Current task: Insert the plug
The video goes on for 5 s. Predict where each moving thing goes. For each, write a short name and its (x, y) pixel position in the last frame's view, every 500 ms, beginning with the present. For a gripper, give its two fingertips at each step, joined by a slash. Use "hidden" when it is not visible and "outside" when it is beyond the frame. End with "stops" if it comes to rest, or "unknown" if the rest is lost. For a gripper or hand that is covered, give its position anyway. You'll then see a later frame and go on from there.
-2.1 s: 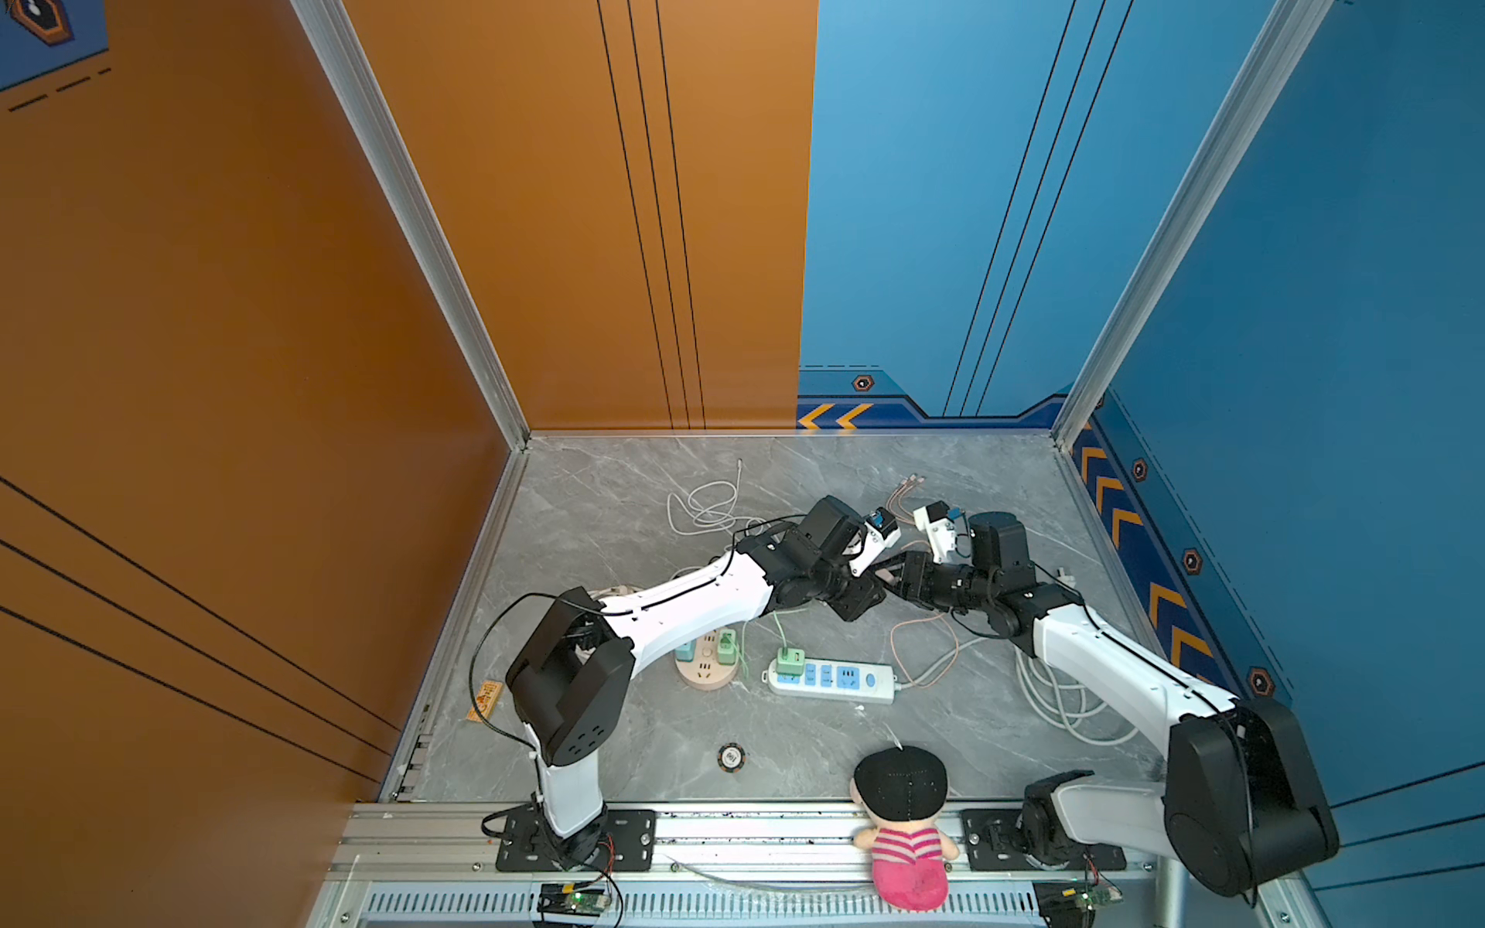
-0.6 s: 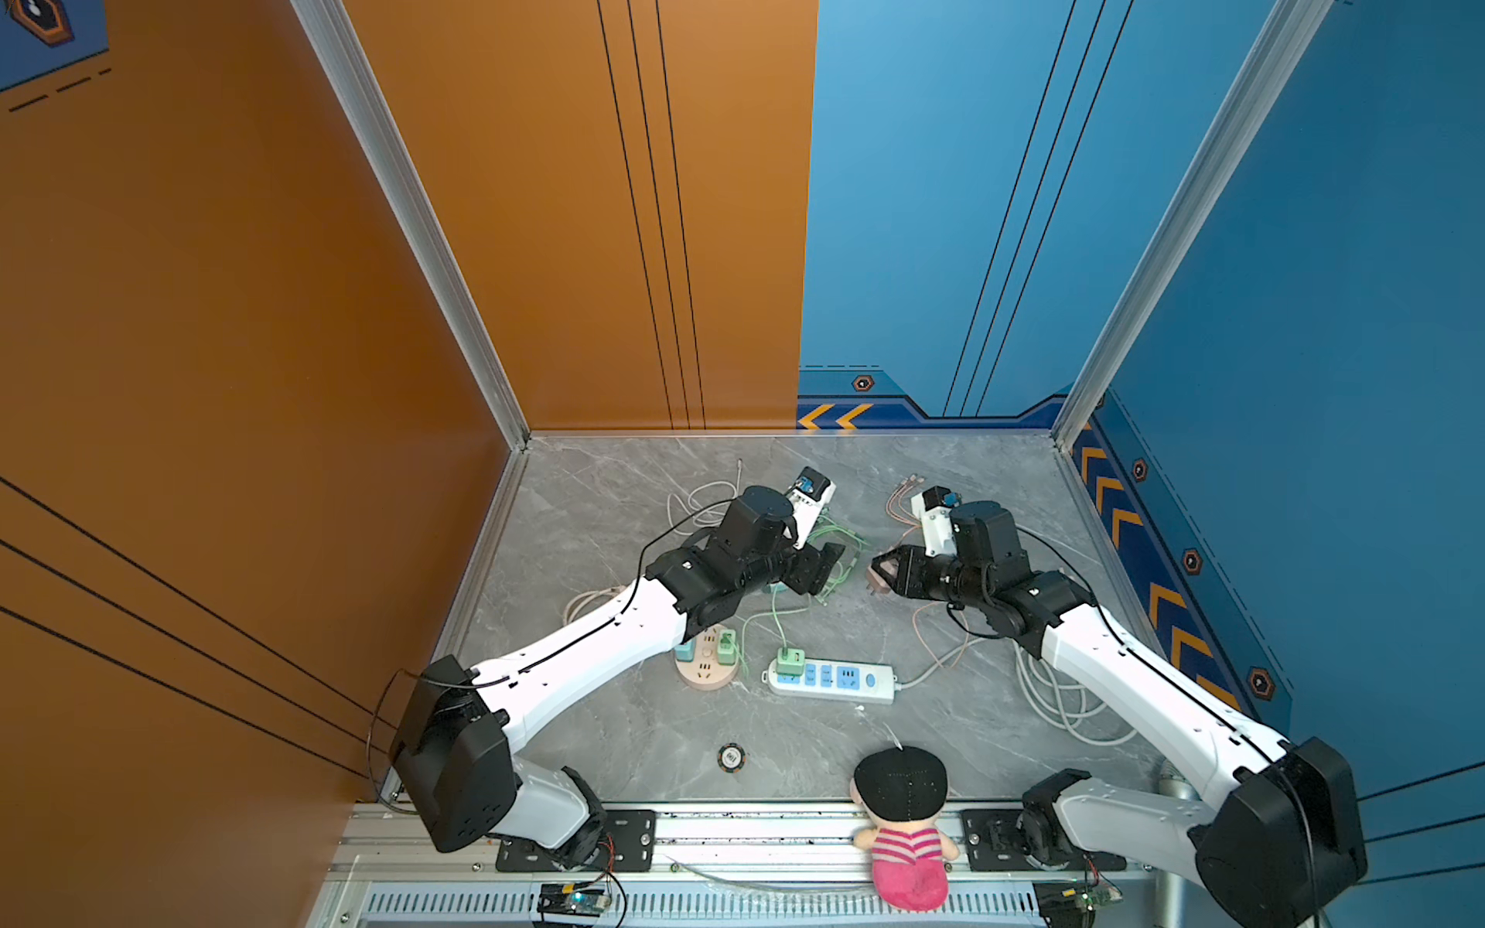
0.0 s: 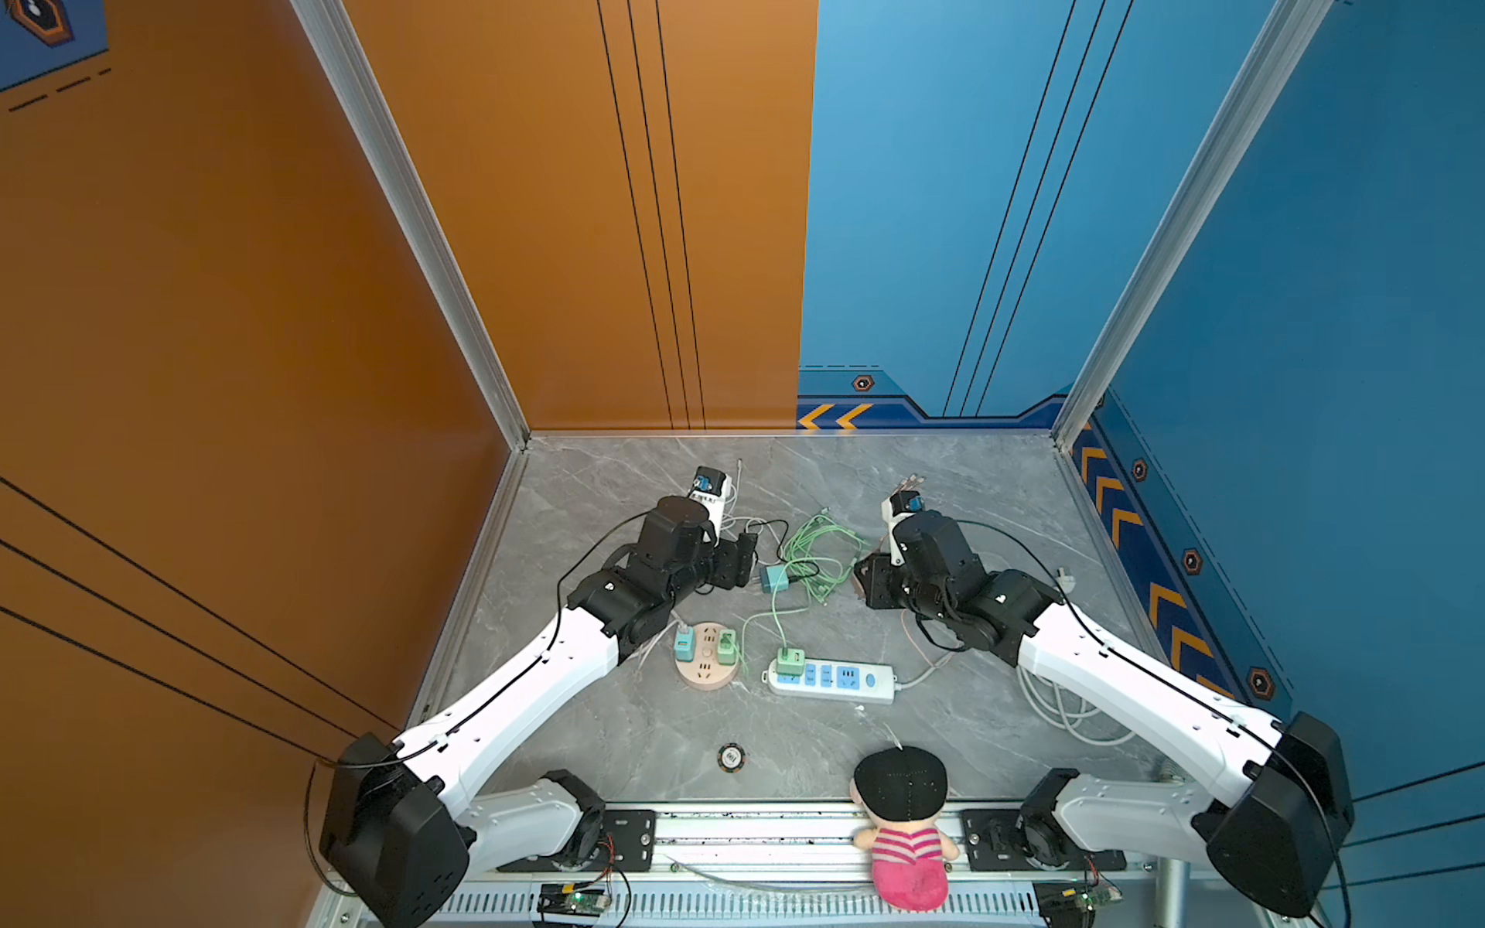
robot's left gripper: (708, 526)/(755, 538) (685, 535)/(733, 543) (677, 545)/(726, 551) (666, 569)/(715, 573) stops
robot's right gripper: (858, 569)/(873, 569) (840, 597)/(856, 595) (825, 629)/(841, 627) (815, 650)/(833, 648) (834, 649)/(851, 650) (825, 660)/(842, 661) (825, 655)/(842, 657) (824, 655)/(841, 657) (816, 662)/(832, 663) stops

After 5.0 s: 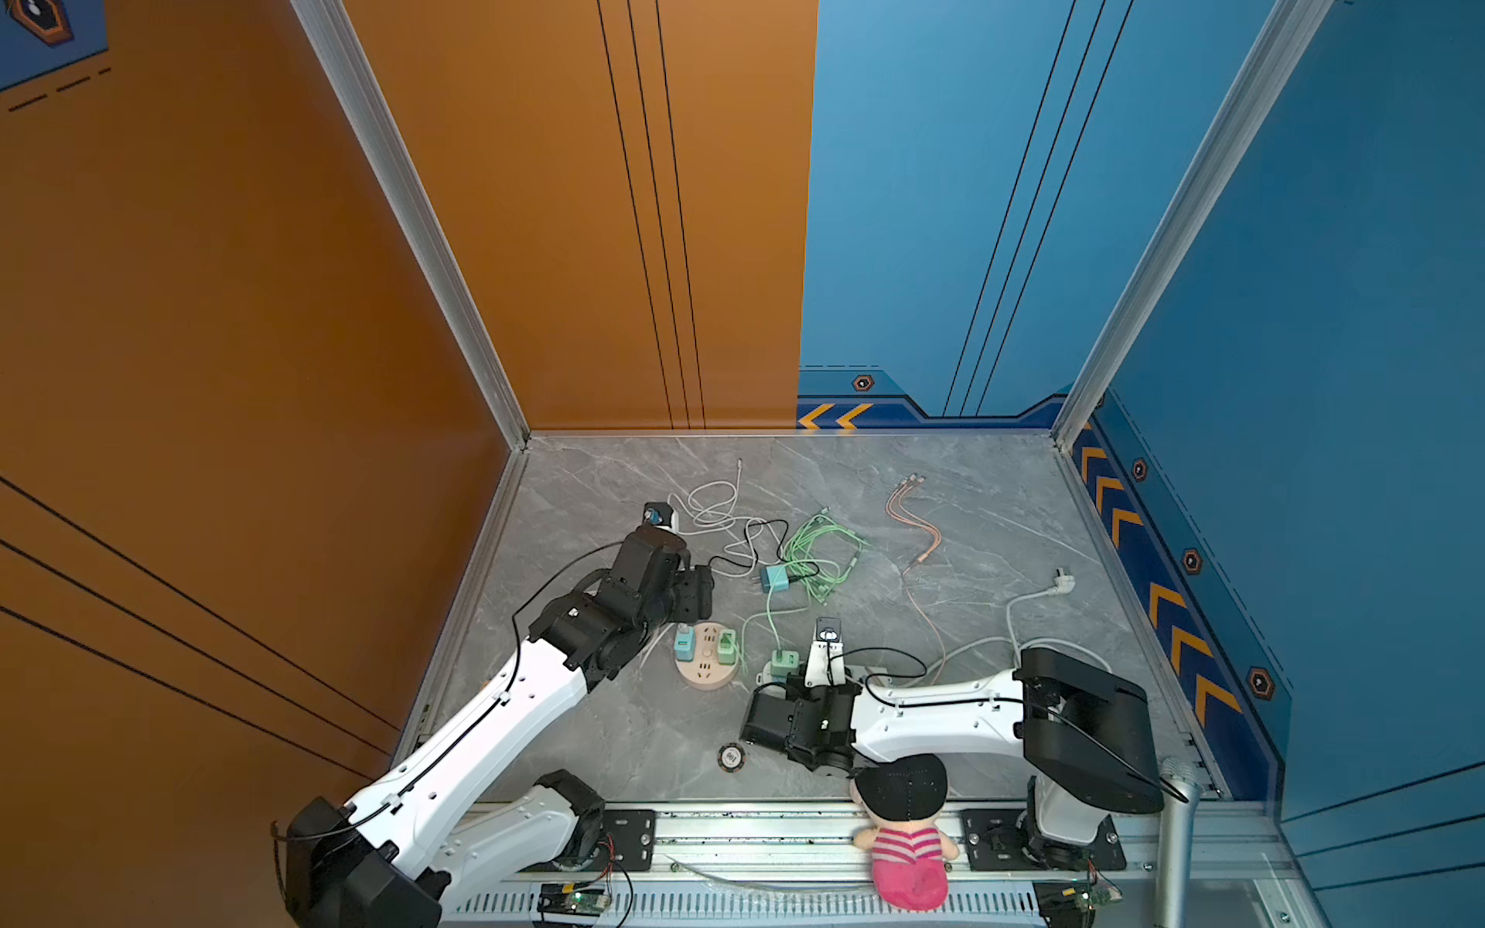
white power strip: (826, 680) (826, 680) (824, 678) (824, 677) (827, 681) (863, 708) (863, 708) (863, 708) (866, 706) (877, 701) (875, 675)
pink charger plug: hidden hidden hidden hidden (828, 675) (868, 698) (868, 698) hidden hidden hidden hidden
robot's left gripper: (659, 577)/(709, 579) (659, 578)/(709, 579) (659, 577)/(710, 579) (664, 568)/(716, 571) (688, 559)/(736, 564) (715, 553)/(758, 562) (741, 568)/(779, 586) (747, 693)/(784, 733) (777, 703)/(814, 751) (806, 699)/(838, 744) (810, 681)/(836, 719)
robot's right gripper: (815, 663)/(832, 664) (807, 670)/(831, 671) (789, 680)/(833, 675) (783, 693)/(833, 683) (820, 683)/(866, 672) (893, 620)/(932, 625) (875, 638)/(912, 640) (851, 665)/(886, 661) (849, 687)/(882, 680) (851, 698)/(882, 690) (850, 703)/(881, 695)

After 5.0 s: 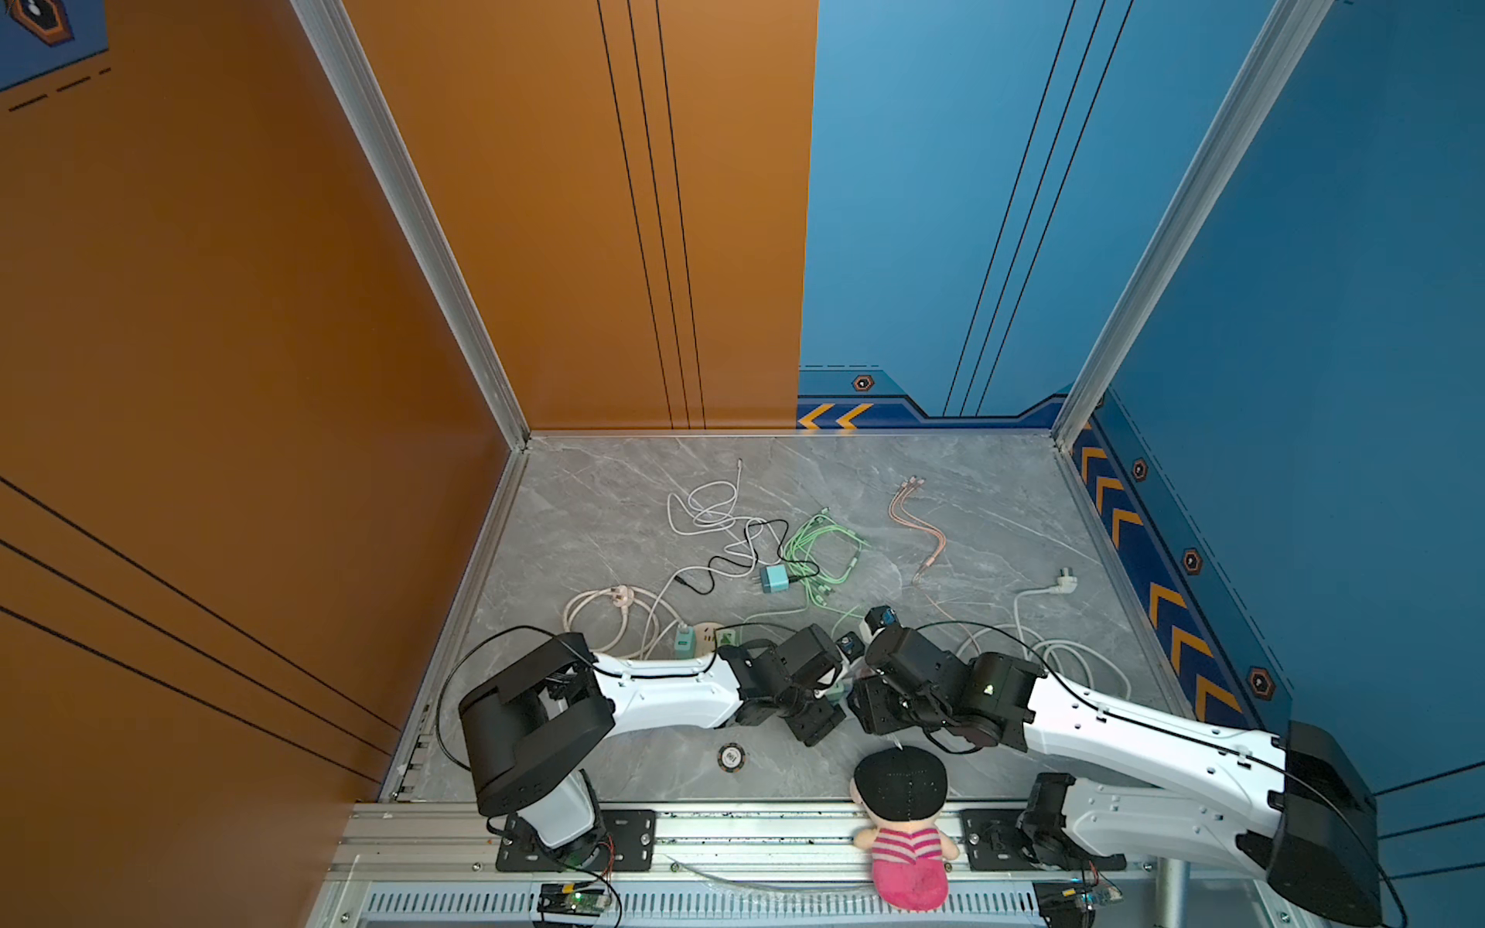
white power strip: (875, 675) (858, 650) (856, 652) stops
robot's left gripper: (810, 681)/(836, 719) (796, 646)/(825, 682) (793, 644)/(823, 680) (791, 644)/(821, 680) (790, 644)/(820, 682) (789, 644)/(819, 681) (786, 645)/(817, 683) (781, 637)/(819, 681) (765, 626)/(807, 671) stops
robot's right gripper: (850, 703)/(881, 695) (858, 677)/(891, 671) (841, 659)/(866, 653) (845, 660)/(867, 654) (843, 650)/(864, 645) (841, 658)/(861, 653) (842, 664)/(862, 658) (832, 655)/(864, 646) stops

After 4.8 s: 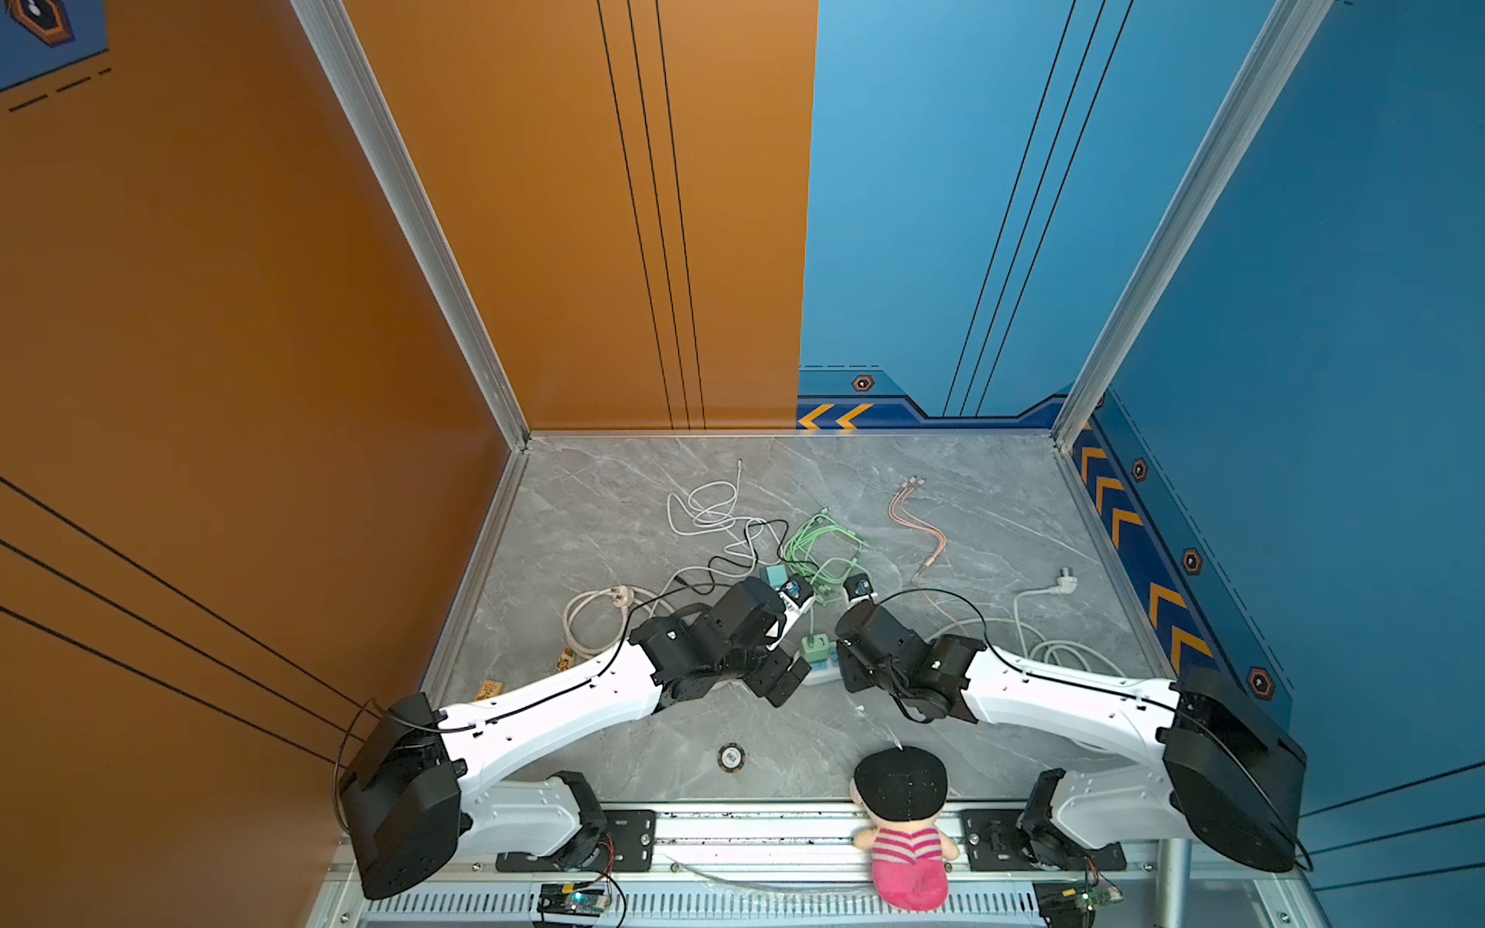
robot's right gripper: (839, 649)/(863, 642) (836, 653)/(863, 643) (834, 681)/(872, 663) (847, 671)/(882, 659) (852, 656)/(881, 648) (862, 680)/(892, 668) (851, 687)/(883, 671) (834, 655)/(868, 642) (826, 655)/(855, 645) (842, 660)/(869, 659) (834, 695)/(864, 692)

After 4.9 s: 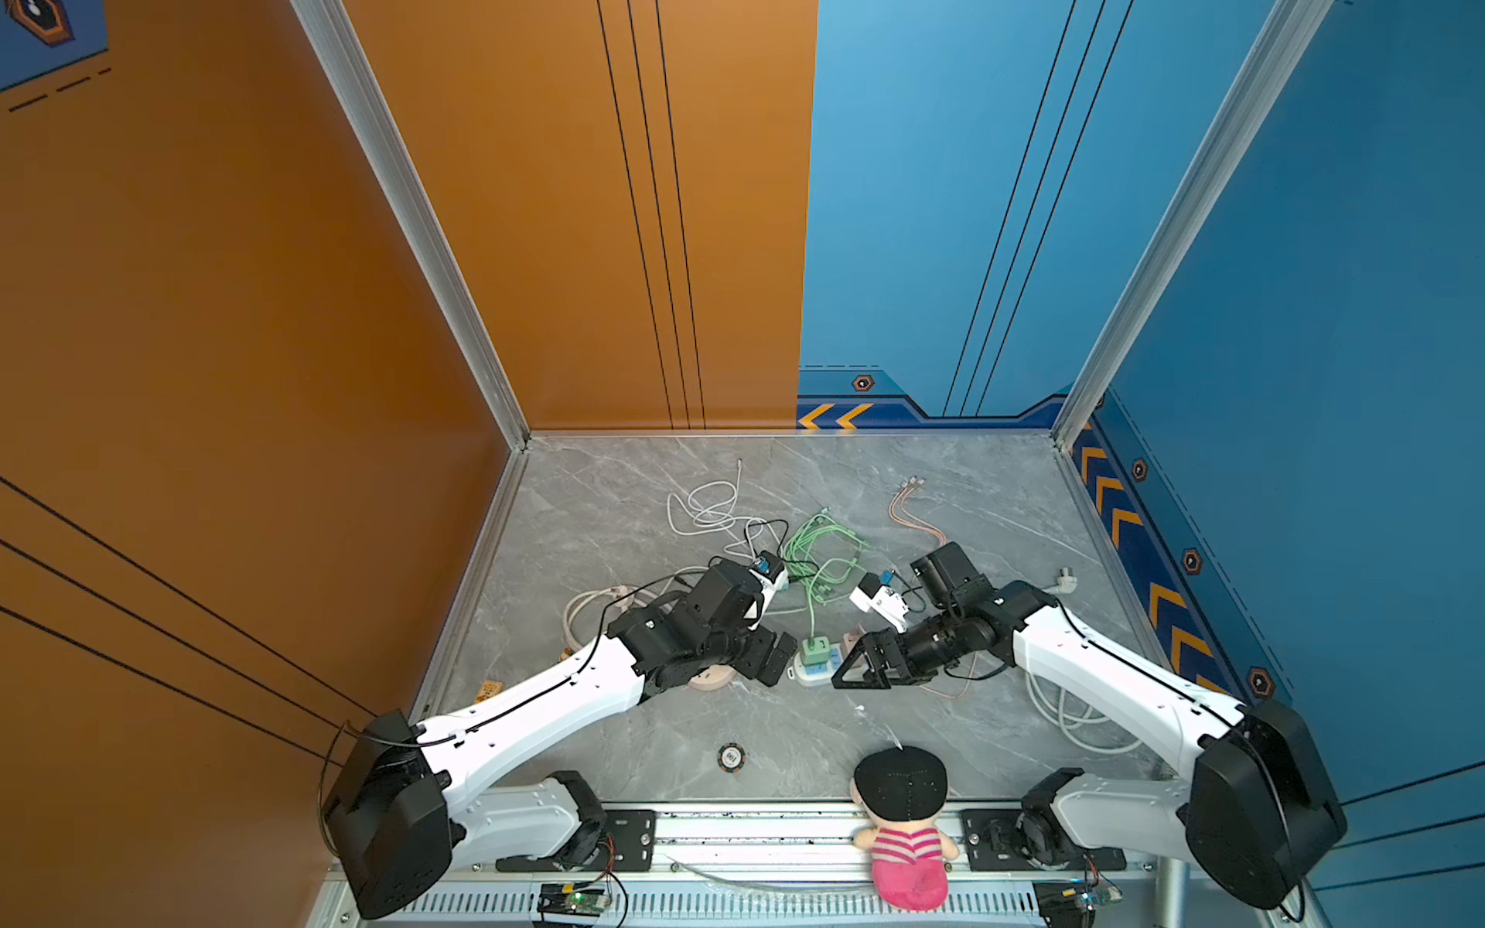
robot's right gripper: (835, 684)/(864, 681) (823, 689)/(852, 684) (811, 724)/(832, 710) (833, 654)/(858, 643) (857, 640)/(895, 626) (844, 658)/(883, 638) (841, 655)/(870, 639) (847, 648)/(858, 641) stops

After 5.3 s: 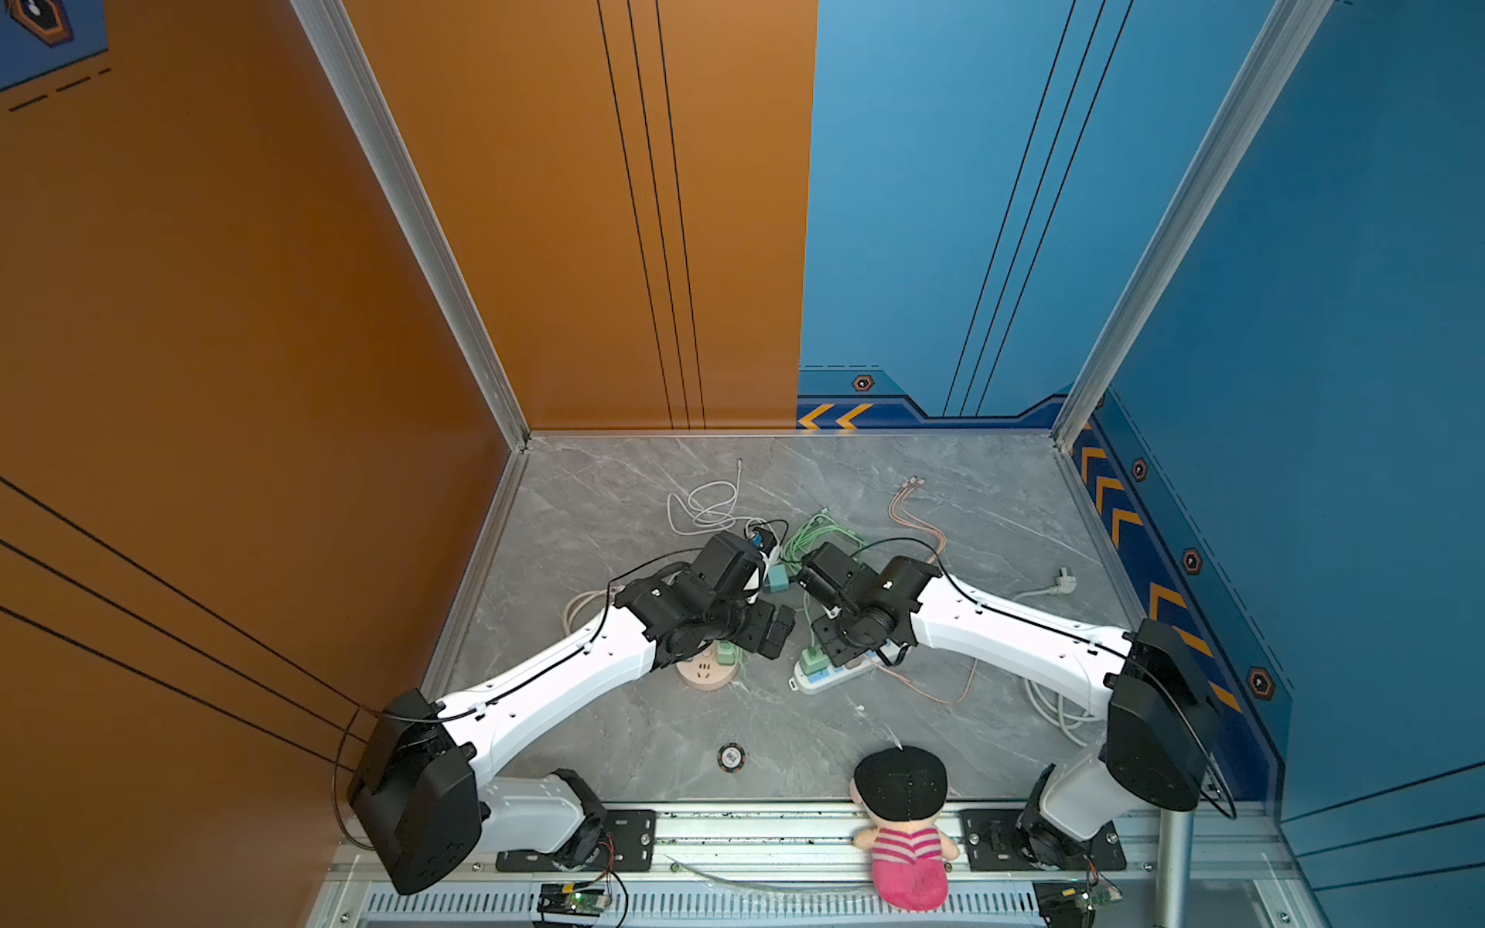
teal charger plug: (775, 578) hidden hidden hidden (775, 578) (775, 578) hidden hidden hidden hidden (794, 545)
robot's left gripper: (737, 600)/(791, 626) (734, 569)/(790, 595) (778, 520)/(829, 545) (791, 524)/(836, 543) (779, 536)/(815, 548) (750, 556)/(789, 573) (753, 567)/(782, 594) (764, 569)/(791, 595) (768, 579)/(786, 594) (759, 561)/(776, 574) (771, 544)/(788, 558)
robot's right gripper: (828, 643)/(854, 628) (869, 611)/(904, 596) (930, 559)/(976, 552) (914, 532)/(957, 526) (901, 531)/(941, 526) (897, 542)/(936, 537) (898, 550)/(937, 546) (905, 551)/(945, 547) (905, 550)/(944, 548) (887, 546)/(925, 544) (835, 529)/(865, 531)

